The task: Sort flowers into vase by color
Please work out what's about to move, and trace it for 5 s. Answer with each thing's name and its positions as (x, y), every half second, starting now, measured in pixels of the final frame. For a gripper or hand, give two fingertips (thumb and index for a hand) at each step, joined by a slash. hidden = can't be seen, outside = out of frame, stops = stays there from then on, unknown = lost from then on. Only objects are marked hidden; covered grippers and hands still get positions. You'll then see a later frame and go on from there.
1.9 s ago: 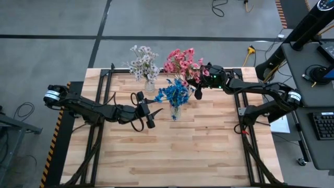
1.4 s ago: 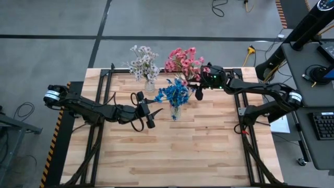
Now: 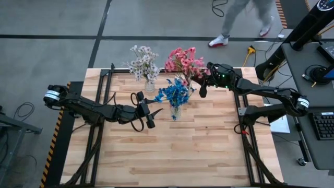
human hand: outside outside (136, 37)/(138, 40) (71, 58)/(75, 62) (30, 70)/(34, 74) (7, 41)/(9, 40) outside outside (2, 45)/(6, 46) (6, 43)/(11, 44) outside
robot's left gripper: (160, 101)/(162, 108) (160, 101)/(162, 108) (160, 101)/(162, 108) (160, 101)/(162, 108) (160, 101)/(162, 108) (160, 101)/(162, 108) (160, 101)/(162, 108) (160, 101)/(162, 108) (160, 101)/(162, 108) (160, 100)/(162, 107) (159, 114)/(160, 122)
robot's right gripper: (191, 77)/(191, 77) (192, 79)/(192, 79) (192, 80)/(192, 80) (190, 83)/(190, 83) (190, 81)/(190, 81) (189, 80)/(189, 78) (190, 79)/(192, 73) (197, 76)/(199, 70) (199, 70)/(201, 63) (202, 66)/(205, 59) (210, 80)/(211, 71)

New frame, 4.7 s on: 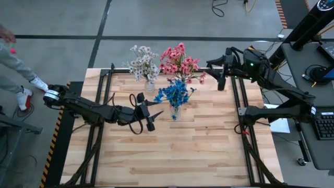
robot's left gripper: (161, 102)/(163, 109) (153, 124)/(153, 132) (140, 126)/(140, 134) (132, 117)/(132, 118) (133, 116)/(133, 116) (131, 120)/(131, 120) (133, 113)/(133, 113) (134, 113)/(134, 113) (135, 114)/(135, 114) stops
robot's right gripper: (204, 69)/(206, 62) (210, 90)/(210, 82) (205, 108)/(204, 99) (208, 115)/(207, 106) (216, 115)/(215, 106) (216, 114)/(216, 106) (210, 117)/(210, 110) stops

